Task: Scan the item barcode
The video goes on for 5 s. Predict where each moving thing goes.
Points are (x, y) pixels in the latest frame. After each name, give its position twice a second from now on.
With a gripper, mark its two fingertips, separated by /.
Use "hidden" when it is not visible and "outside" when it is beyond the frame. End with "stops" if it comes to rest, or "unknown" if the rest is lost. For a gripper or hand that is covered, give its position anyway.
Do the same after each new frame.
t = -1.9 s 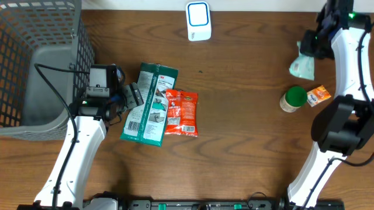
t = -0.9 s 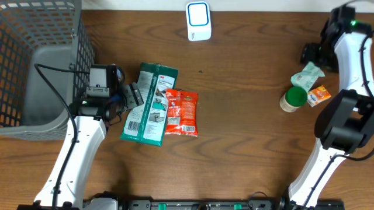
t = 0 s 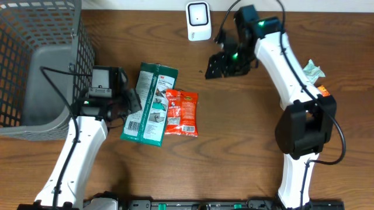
red snack pouch: (182, 113) (182, 113) (182, 113) (183, 113) (187, 111) (199, 102) (206, 74) (200, 27) (198, 6) (192, 8) (186, 16)
robot's left gripper: (135, 102)/(136, 102) (164, 108)/(165, 108) (172, 114)/(173, 114) (172, 114)/(173, 114) (167, 112)/(177, 111) (144, 96)/(161, 94) (118, 97)/(139, 92) (117, 101)/(140, 95) stops
robot's right gripper: (206, 78)/(222, 77) (196, 105)/(207, 105) (191, 113)/(199, 113) (183, 112)/(187, 113) (185, 113)/(185, 113) (203, 102)/(203, 102) (216, 85)/(216, 85) (222, 34)/(222, 34) (191, 4)/(191, 4) (191, 5)/(191, 5) (185, 20)/(185, 20)

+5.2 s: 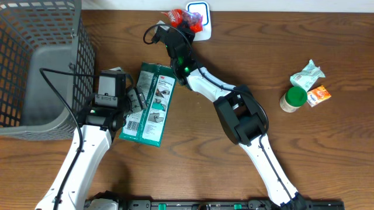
red snack pouch: (185, 20) (191, 12) (213, 32) (236, 53) (255, 73) (261, 88) stops
green 3M gloves package: (150, 104) (150, 104) (150, 104) (150, 104) (150, 104) (150, 104) (150, 104) (151, 104) (158, 103) (164, 101) (169, 101)
robot's left gripper: (117, 101)/(140, 95) (117, 101)/(140, 95) (117, 101)/(140, 95) (117, 101)/(140, 95) (117, 101)/(140, 95) (117, 101)/(140, 95) (121, 98)/(136, 94) (125, 102)/(133, 100) (140, 112)/(147, 111) (146, 107)/(152, 106) (157, 109)/(163, 110)
robot's right gripper: (184, 23)/(184, 23) (189, 15)/(189, 15) (191, 7)/(191, 7) (235, 37)/(235, 37) (257, 77)/(257, 77) (258, 80)/(280, 81) (231, 80)/(250, 80) (204, 102)/(218, 101) (194, 107)/(207, 108) (191, 104)/(203, 102) (191, 113)/(201, 111)

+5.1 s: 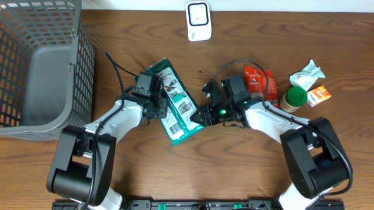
green 3M gloves package: (170, 101) (173, 107) (174, 108) (183, 113) (189, 113) (194, 113) (204, 97) (212, 79) (196, 66) (172, 35) (168, 27)
robot's left gripper: (157, 109)/(163, 110) (157, 111)/(162, 111) (156, 111)/(162, 112) (167, 116)/(173, 117) (173, 119)/(179, 120) (167, 107)/(178, 109) (122, 93)/(142, 90) (103, 98)/(127, 91) (95, 101)/(121, 90) stops
robot's right gripper: (191, 119)/(199, 117) (184, 134)/(197, 131) (195, 105)/(207, 103) (187, 112)/(196, 109) (181, 122)/(187, 120) (189, 121)/(189, 121) (208, 106)/(208, 106) (212, 87)/(212, 87) (199, 67)/(199, 67) (176, 31)/(176, 31) (181, 14)/(181, 14)

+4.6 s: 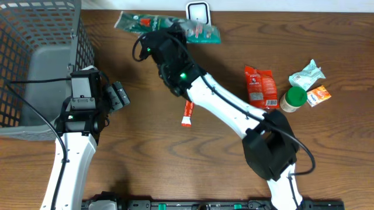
green 3M gloves package: (168, 28) (169, 27) (170, 26) (171, 20) (172, 13) hidden (262, 92) (260, 92) stops
robot's right gripper: (176, 24)/(176, 24) (180, 14)/(180, 14) (176, 24)/(176, 24) (175, 18)/(175, 18) (174, 10)/(174, 10) (221, 56)/(221, 56) (254, 85)/(254, 85) (262, 92)/(282, 91) (228, 81)/(248, 81) (189, 110)/(200, 110) (185, 115)/(192, 116)

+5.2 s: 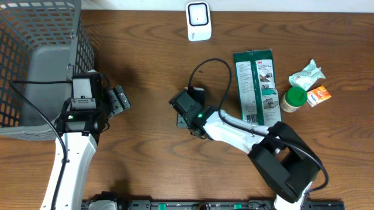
red stick sachet: hidden (206, 90) (214, 73) (223, 27) (214, 31) (211, 27) (207, 23) (210, 25) (213, 27) (207, 21) hidden
robot's right gripper: (186, 117)/(190, 117) (209, 102)/(209, 102) (225, 85)/(225, 85) (236, 42)/(236, 42) (221, 37)/(221, 37) (218, 38)/(218, 38) (215, 32)/(215, 32) (219, 20)/(219, 20) (217, 33)/(217, 33) (213, 27)/(213, 27) (233, 33)/(233, 33)

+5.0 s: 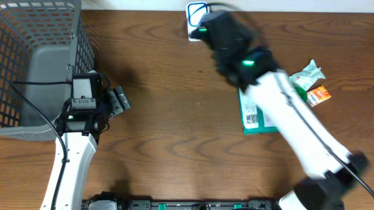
red stick sachet: hidden (253, 93) (250, 107) stops
robot's left gripper: (96, 107)/(122, 96) (96, 107)/(122, 96) (96, 107)/(122, 96) (96, 107)/(122, 96) (96, 107)/(122, 96) (96, 107)/(122, 96) (96, 107)/(122, 96) (96, 107)/(122, 96) (96, 107)/(122, 96) (95, 107)/(122, 96) (66, 116)/(97, 104)
robot's right gripper: (233, 33)/(233, 33) (267, 82)/(271, 81) (251, 85)/(281, 82) (251, 86)/(281, 82) (275, 76)/(313, 73) (317, 134)/(365, 135) (311, 119)/(357, 118) (278, 112)/(312, 111) (269, 119)/(299, 118) stops

